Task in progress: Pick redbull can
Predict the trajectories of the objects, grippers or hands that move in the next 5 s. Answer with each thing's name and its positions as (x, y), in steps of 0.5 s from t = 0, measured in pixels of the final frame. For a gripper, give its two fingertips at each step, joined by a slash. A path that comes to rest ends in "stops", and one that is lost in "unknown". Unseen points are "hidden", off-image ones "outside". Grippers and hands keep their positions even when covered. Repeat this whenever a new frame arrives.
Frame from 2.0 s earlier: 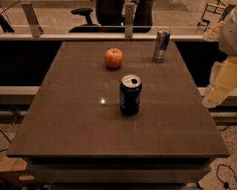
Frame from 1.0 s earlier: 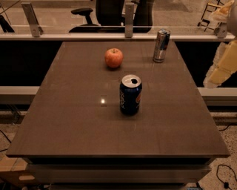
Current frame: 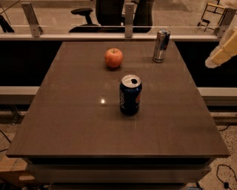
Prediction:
robot gripper: (208, 65)/(221, 3) (208, 64)/(223, 6) (208, 60)/(224, 7) (206, 55)/(223, 7) (201, 53)/(218, 10) (193, 54)/(212, 18) (190, 55)/(209, 23) (187, 54)/(203, 23) (181, 53)/(193, 23) (179, 54)/(190, 25) (176, 57)/(184, 30)

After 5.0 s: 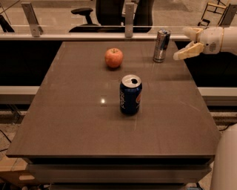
silver and blue Red Bull can: (161, 46) (161, 46) (161, 46) (161, 46) (161, 46) (160, 46) (157, 47) (158, 45) (158, 44) (158, 42) (161, 39)
robot gripper: (176, 57)/(184, 30) (171, 59)/(177, 35) (166, 60)/(171, 36) (163, 59)/(167, 35) (159, 57)/(164, 34) (156, 54)/(161, 35) (154, 46)/(158, 36) (154, 45)/(158, 34) (154, 43)/(158, 33) (155, 41)/(159, 31) (157, 37)/(162, 27)

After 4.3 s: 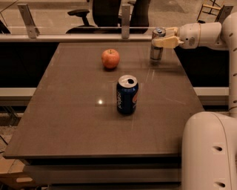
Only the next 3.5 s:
silver and blue Red Bull can: (157, 44) (160, 40) (163, 36) (165, 31) (166, 25) (167, 21) (167, 18) (167, 16)
robot gripper: (154, 43)/(158, 33) (156, 39)/(161, 28) (158, 35)/(163, 24) (160, 30)/(165, 19) (161, 24)/(166, 12) (162, 19)/(167, 7) (162, 16)/(167, 4) (162, 13)/(167, 2)

